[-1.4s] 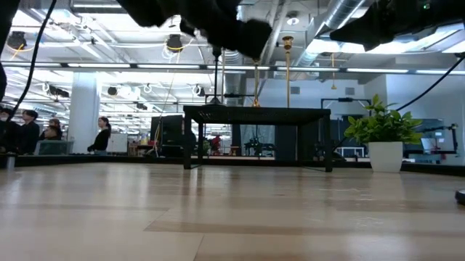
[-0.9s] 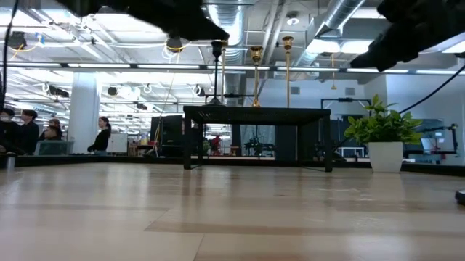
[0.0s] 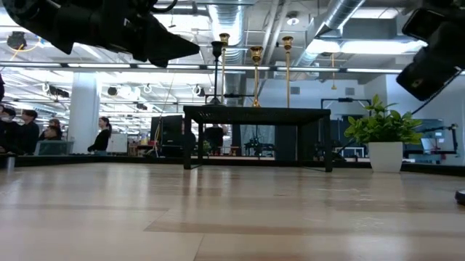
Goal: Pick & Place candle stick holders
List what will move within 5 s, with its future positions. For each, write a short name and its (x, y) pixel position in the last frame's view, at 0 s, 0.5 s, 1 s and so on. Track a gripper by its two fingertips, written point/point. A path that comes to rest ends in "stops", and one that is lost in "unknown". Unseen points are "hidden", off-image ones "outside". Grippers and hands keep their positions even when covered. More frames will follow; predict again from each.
black candlestick holder: (461, 196) (461, 196) (461, 196) (461, 196) (461, 196) (457, 144) (385, 71) (330, 48) (308, 60) (303, 67) (300, 72)
robot's right gripper: (411, 76)/(411, 76) outside outside outside outside outside (369, 17)/(369, 17) (327, 25)/(327, 25) (307, 47)/(307, 47) (292, 68)/(292, 68) (294, 74)/(294, 74)

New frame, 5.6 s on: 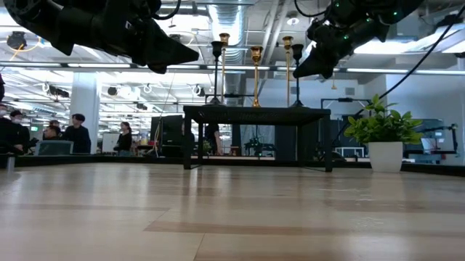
robot's left gripper: (194, 50)/(194, 50) (194, 50)/(194, 50) (194, 50)/(194, 50) (194, 50)/(194, 50) (176, 37)/(176, 37) (146, 21)/(146, 21) (130, 31)/(130, 31) (126, 44)/(126, 44) (126, 55)/(126, 55) (124, 56)/(124, 56) (125, 58)/(125, 58)
robot's right gripper: (295, 75)/(295, 75) (295, 74)/(295, 77) (312, 54)/(312, 61) (331, 22)/(330, 22) (345, 24)/(345, 24) (355, 23)/(355, 23) (363, 21)/(363, 21) (372, 29)/(372, 29) (373, 33)/(373, 33) (362, 54)/(362, 54) (362, 64)/(362, 64)

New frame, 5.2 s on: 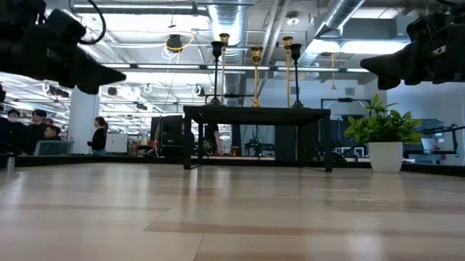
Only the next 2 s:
robot's left gripper: (123, 74)/(123, 74) (121, 95)/(121, 95) (118, 118)/(118, 118) (116, 127)/(115, 127) (116, 127)/(116, 127)

